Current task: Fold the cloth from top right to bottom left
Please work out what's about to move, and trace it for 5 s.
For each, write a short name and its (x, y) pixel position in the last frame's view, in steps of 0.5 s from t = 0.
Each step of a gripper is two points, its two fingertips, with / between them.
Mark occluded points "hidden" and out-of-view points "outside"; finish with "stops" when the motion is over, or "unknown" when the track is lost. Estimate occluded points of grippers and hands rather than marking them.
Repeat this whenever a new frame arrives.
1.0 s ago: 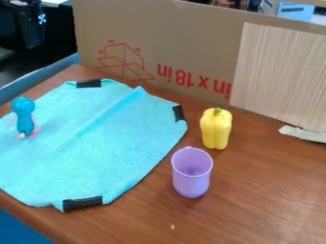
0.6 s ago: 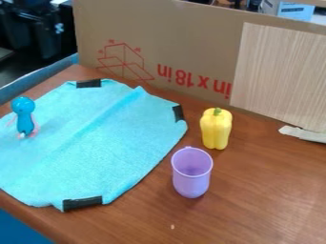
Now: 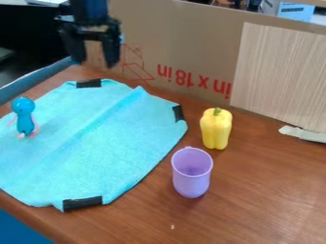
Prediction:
turquoise cloth with black tape: (85, 141) (85, 141) (85, 141) (85, 141) (85, 141) (84, 141) (79, 142) (68, 141) (59, 138) (49, 133) (40, 128)
black robot gripper: (79, 64)/(111, 68) (121, 79)/(153, 83) (136, 93)/(168, 97) (150, 107)/(183, 112) (160, 118)/(192, 121) (170, 119)/(181, 120) (151, 107)/(157, 108) (113, 82)/(120, 83) (66, 76)/(72, 77) (25, 75)/(31, 77) (0, 77)/(4, 79)

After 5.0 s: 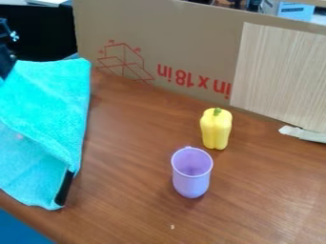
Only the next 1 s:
turquoise cloth with black tape: (40, 128) (28, 132) (20, 141)

